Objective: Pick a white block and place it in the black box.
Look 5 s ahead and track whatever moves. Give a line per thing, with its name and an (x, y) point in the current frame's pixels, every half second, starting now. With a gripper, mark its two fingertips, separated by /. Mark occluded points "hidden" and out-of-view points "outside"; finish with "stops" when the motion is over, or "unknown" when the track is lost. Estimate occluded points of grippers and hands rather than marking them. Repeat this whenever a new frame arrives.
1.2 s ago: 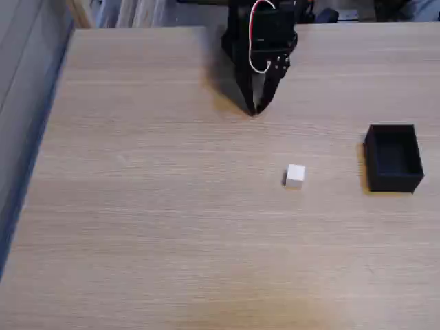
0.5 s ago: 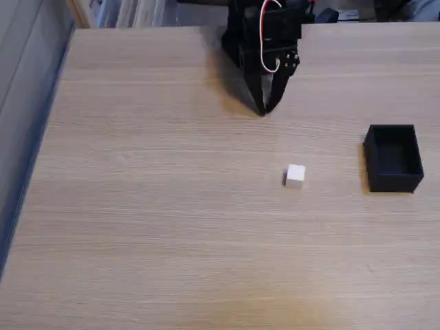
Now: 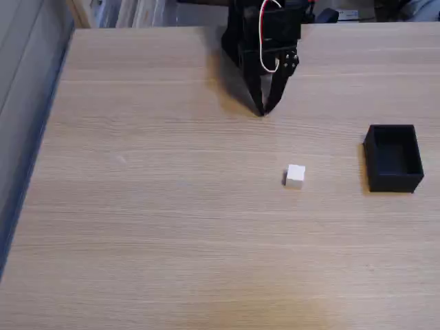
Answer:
white block: (295, 176) (295, 176) (295, 176) (295, 176) (295, 176) (295, 176) (295, 176) (295, 176) (288, 170) (326, 127) (376, 74)
gripper: (265, 112)/(265, 112) (261, 112)/(261, 112) (259, 112)/(259, 112) (257, 101)/(257, 101) (263, 112)/(293, 110) (269, 143)/(304, 142) (280, 162)/(316, 162) (282, 182)/(318, 184) (280, 177)/(292, 177) (287, 140)/(299, 139) (366, 83)/(376, 76)

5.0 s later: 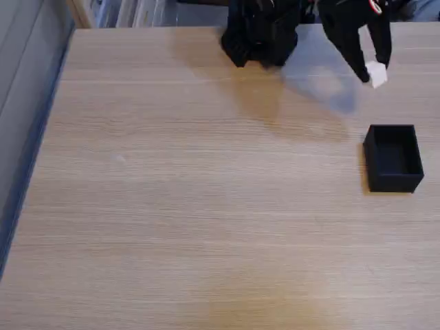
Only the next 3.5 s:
white block: (376, 74) (414, 106) (408, 117) (403, 128) (400, 137) (392, 155) (389, 159) (389, 159)
gripper: (366, 83)/(376, 76) (407, 113)/(417, 106) (395, 146)/(405, 140) (385, 146)/(396, 141) (395, 142)/(406, 137) (391, 133)/(410, 125) (311, 110)/(311, 110) (257, 112)/(257, 112)

